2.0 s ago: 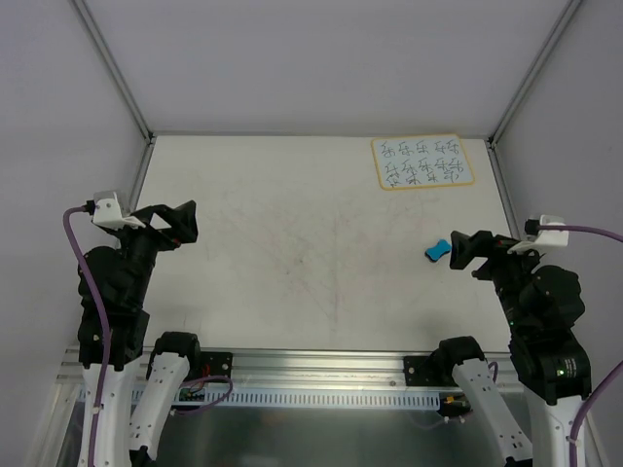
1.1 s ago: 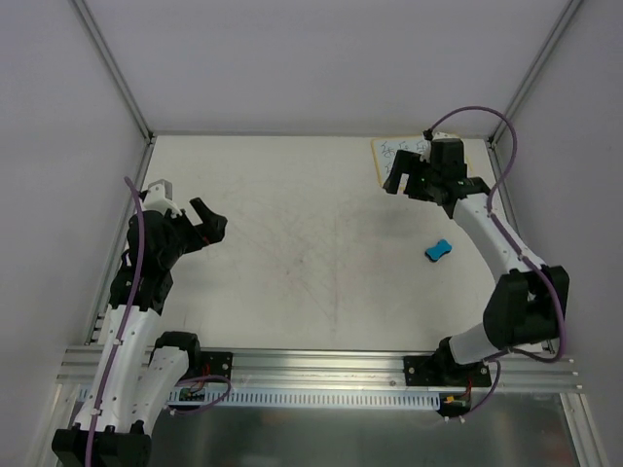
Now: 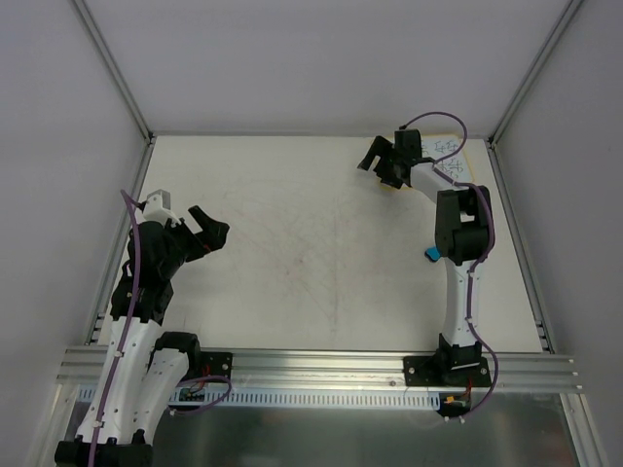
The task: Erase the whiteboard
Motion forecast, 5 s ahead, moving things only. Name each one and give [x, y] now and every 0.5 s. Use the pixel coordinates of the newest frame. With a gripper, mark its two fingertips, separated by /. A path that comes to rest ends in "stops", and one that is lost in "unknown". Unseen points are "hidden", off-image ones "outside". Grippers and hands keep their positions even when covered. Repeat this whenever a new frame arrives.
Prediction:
yellow-framed whiteboard: [422, 161] [394, 182] [343, 240] [333, 251] stops
blue bone-shaped eraser: [438, 250] [438, 250] [438, 250] hidden [438, 250] [438, 250] [437, 249] [423, 245] [373, 238] [335, 240] [308, 249]
robot's left gripper: [197, 234]/[226, 224] [198, 235]/[227, 224] [201, 237]/[229, 226] [210, 243]/[238, 232] [224, 250]/[251, 239] [240, 255]/[267, 248] [242, 256]/[269, 250] [254, 252]/[281, 249] [263, 254]/[279, 252] [274, 253]/[278, 253] [278, 255]/[278, 255]
robot's right gripper: [360, 167]/[381, 180] [333, 196]/[355, 208] [290, 295]/[314, 291] [328, 264]/[359, 257] [430, 239]/[455, 256] [434, 245]/[448, 258] [433, 247]/[440, 254] [424, 243]/[425, 243] [372, 234]/[373, 234] [332, 237]/[333, 237] [307, 251]/[308, 251]

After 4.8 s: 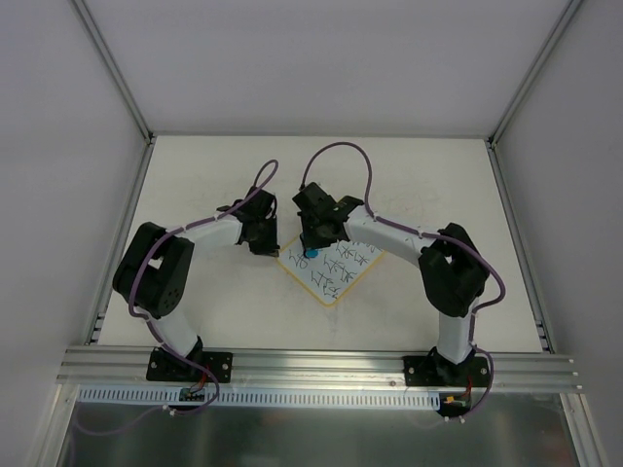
blue bone-shaped eraser: [311, 247] [301, 253] [303, 255] [328, 254] [336, 256] [329, 261] [367, 265] [328, 277] [349, 272] [351, 270] [338, 275]
robot's right gripper: [310, 246]/[311, 246] [301, 254]/[301, 253] [299, 255]/[300, 255] [325, 255]/[325, 255] [351, 254]/[351, 254] [312, 263]/[313, 263] [370, 266]/[371, 266] [328, 277]/[328, 277] [332, 275]/[333, 275] [361, 269]/[361, 269] [326, 276]/[327, 276]

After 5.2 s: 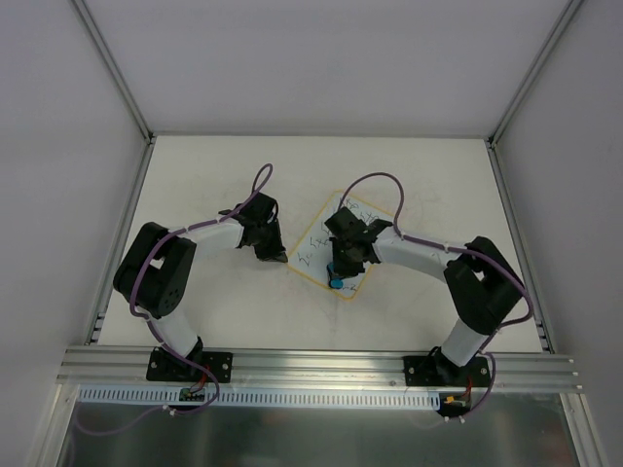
blue bone-shaped eraser: [335, 276] [357, 279] [324, 275] [365, 256] [350, 248] [338, 245] [371, 238] [357, 235] [334, 233] [381, 234] [375, 243]
robot's right gripper: [337, 277]/[338, 277] [359, 280]/[360, 280] [325, 276]/[326, 276] [372, 254]/[373, 254] [357, 247]/[358, 247] [318, 246]/[319, 246] [379, 237]/[380, 237] [345, 238]/[346, 238] [337, 233]/[338, 233] [382, 235]/[383, 235] [376, 245]/[377, 245]

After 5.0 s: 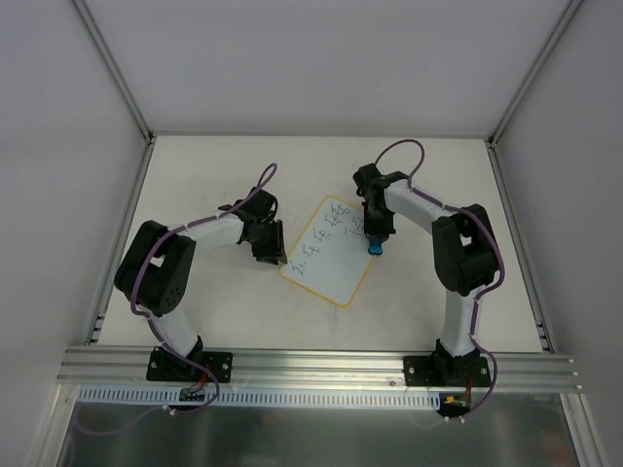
yellow-framed whiteboard: [335, 251] [329, 255] [328, 257] stops
blue bone-shaped eraser: [375, 243] [366, 247] [335, 243] [351, 237] [358, 233] [336, 228] [357, 222] [361, 223] [333, 240] [326, 244] [325, 244]
robot's left gripper: [278, 261]/[286, 260] [289, 248]/[291, 248] [287, 258]/[287, 258] [287, 259]/[288, 259] [289, 261]/[289, 261] [288, 262]/[289, 262] [288, 262]/[289, 262] [289, 262]/[289, 262] [288, 263]/[289, 263] [265, 262]/[290, 257] [279, 246]/[310, 243]
robot's right gripper: [376, 245]/[377, 245] [366, 248]/[367, 248] [330, 245]/[331, 245] [346, 240]/[347, 239] [369, 235]/[370, 235] [331, 230]/[332, 230] [373, 220]/[374, 221] [358, 224]/[359, 224] [327, 244]/[330, 243] [335, 233]/[355, 233] [366, 255]/[378, 259]

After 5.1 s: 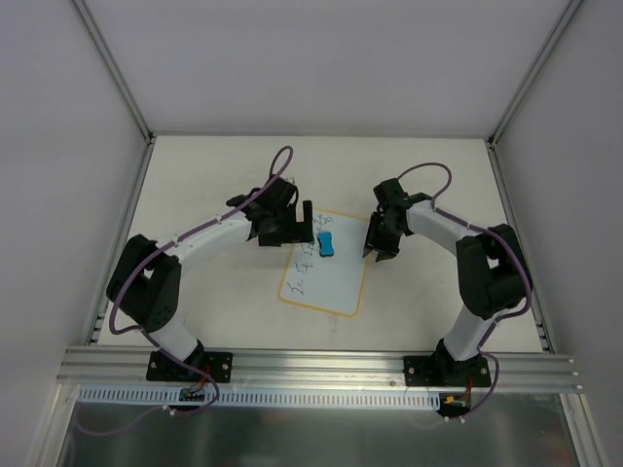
blue bone-shaped eraser: [325, 244] [325, 244] [326, 244] [328, 244] [326, 245] [319, 246] [319, 246] [316, 247] [304, 255] [296, 251] [295, 248]
robot's left gripper: [282, 243]/[313, 241] [298, 238]/[330, 240] [308, 244]/[332, 246] [314, 241]/[336, 243] [320, 244]/[335, 244] [311, 245]/[325, 246] [308, 236]/[328, 237] [314, 243]/[323, 243] [302, 251]/[306, 251] [295, 247]/[299, 248] [318, 239]/[321, 240]

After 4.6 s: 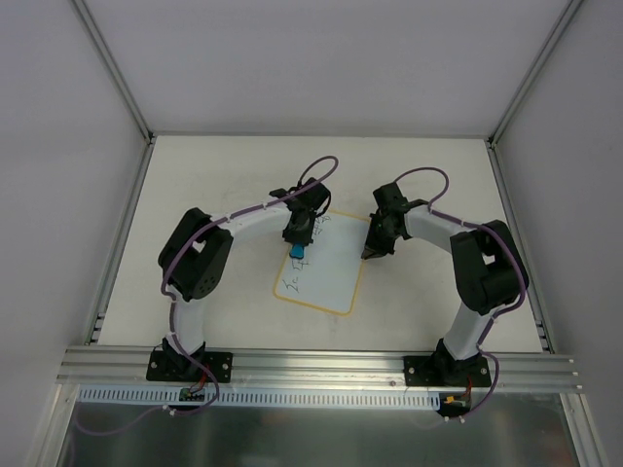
blue bone-shaped eraser: [299, 247] [294, 248] [289, 248] [289, 251] [311, 265] [289, 265] [274, 267] [300, 280] [295, 282] [262, 277] [260, 270]
robot's left gripper: [299, 244]/[302, 245] [316, 239]/[320, 240] [276, 235]/[280, 235] [291, 250]/[294, 251] [312, 261]/[316, 262] [285, 260]/[289, 259] [269, 263]/[272, 262] [302, 275]/[305, 276] [294, 278]/[298, 278] [262, 270]/[266, 269] [258, 252]/[262, 251]

